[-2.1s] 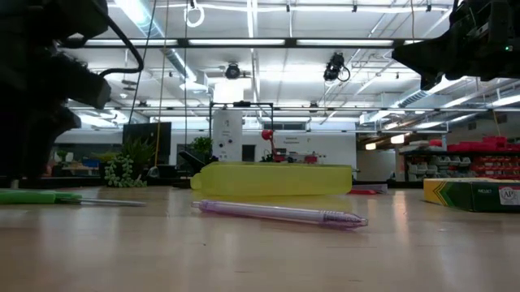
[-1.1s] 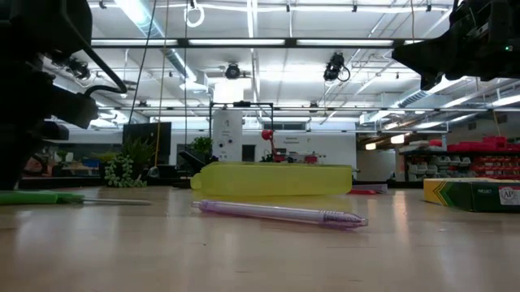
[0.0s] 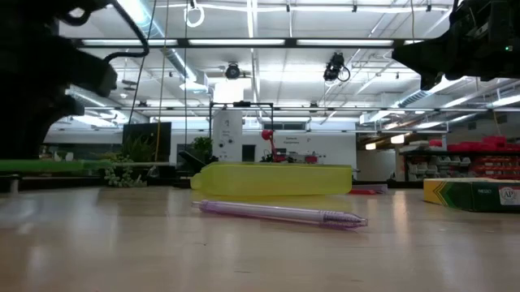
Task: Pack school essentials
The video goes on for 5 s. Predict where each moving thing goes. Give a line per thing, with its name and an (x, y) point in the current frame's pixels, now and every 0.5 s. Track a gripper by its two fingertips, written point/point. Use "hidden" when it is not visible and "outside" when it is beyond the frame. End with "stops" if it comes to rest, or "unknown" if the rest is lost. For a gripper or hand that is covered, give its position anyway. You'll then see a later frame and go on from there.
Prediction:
green-handled scissors: (73, 165) (140, 132) (210, 110) (267, 140) (279, 148) (274, 165) (269, 183) (266, 192) stops
robot's left gripper: (21, 171)/(11, 171) (94, 127)/(92, 124) (169, 120)/(171, 117) (233, 147)/(237, 145) (248, 154)/(253, 153) (232, 166)/(238, 165) (227, 169)/(234, 169) (236, 161)/(244, 160) (282, 135)/(280, 130) (251, 194)/(239, 194) (264, 211)/(254, 213)

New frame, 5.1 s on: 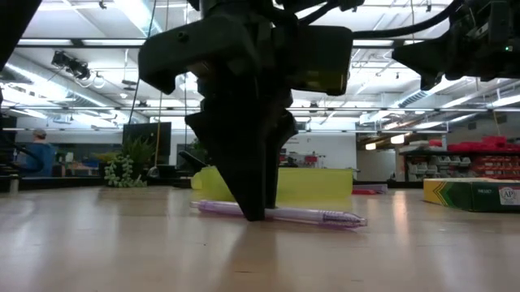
translucent purple pen: (279, 213) (274, 212) (270, 175) (273, 155) (277, 161) (273, 182) (272, 190) stops
robot's left gripper: (265, 219)/(256, 222) (249, 230)/(247, 231) (262, 183)/(261, 183) (278, 145)/(278, 145) (276, 162)/(277, 162) (269, 173)/(273, 174) (272, 172)/(274, 174) (283, 147)/(283, 148) (292, 155)/(292, 156) (244, 142)/(244, 143) (185, 124)/(185, 124)

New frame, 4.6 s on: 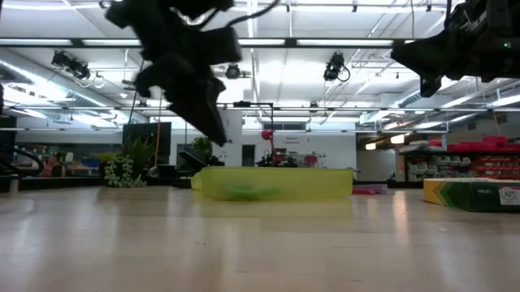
robot's left gripper: (227, 142)/(226, 143) (180, 116)/(180, 116) (163, 86)/(163, 86) (153, 67)/(153, 67) (141, 70)/(141, 70) (140, 71)/(139, 70) (139, 83)/(138, 83) (138, 86)/(137, 85) (137, 86)/(137, 85) (138, 93)/(137, 93) (138, 92)/(138, 92)
robot's right gripper: (392, 52)/(389, 56) (390, 61)/(388, 65) (379, 79)/(375, 89) (398, 116)/(400, 126) (470, 149)/(485, 157) (472, 149)/outside (413, 153)/(465, 158) (438, 164)/(504, 158) (435, 175)/(506, 168) (432, 187)/(508, 184) (439, 183)/(514, 178)

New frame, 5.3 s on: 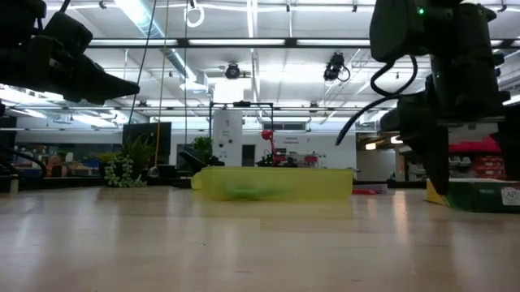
green and yellow crayon box: (479, 195) (477, 195) (479, 195) (479, 195) (479, 195) (479, 195) (473, 195) (457, 197) (433, 198) stops
robot's right gripper: (442, 194)/(518, 192) (439, 200)/(518, 201) (444, 208)/outside (446, 211)/outside (446, 209)/(514, 210) (443, 206)/(509, 207) (433, 199)/(497, 202) (410, 190)/(476, 203) (375, 157)/(437, 176) (329, 106)/(382, 131) (310, 103)/(355, 126)

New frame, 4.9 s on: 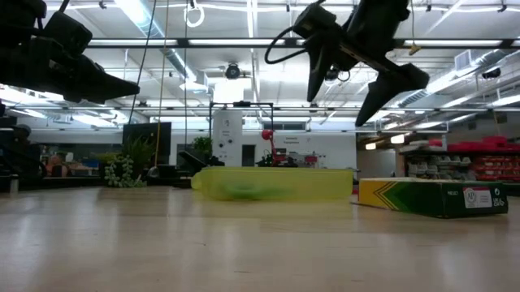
robot's right gripper: (312, 101)/(358, 125) (307, 106)/(350, 128) (305, 106)/(347, 127) (300, 107)/(339, 127) (298, 108)/(334, 125) (290, 108)/(322, 123) (285, 104)/(314, 118) (288, 103)/(317, 117) (322, 130)/(348, 133) (351, 155)/(377, 156) (370, 149)/(398, 157)

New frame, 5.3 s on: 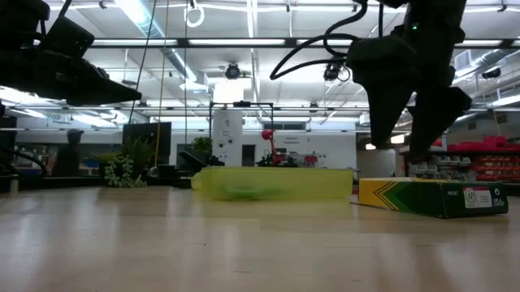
robot's right gripper: (378, 147)/(414, 159) (365, 160)/(403, 171) (363, 151)/(403, 160) (357, 149)/(398, 158) (354, 149)/(396, 157) (352, 148)/(392, 156) (358, 155)/(398, 160) (359, 155)/(400, 161) (378, 162)/(421, 166) (382, 164)/(427, 168) (386, 186)/(434, 188)

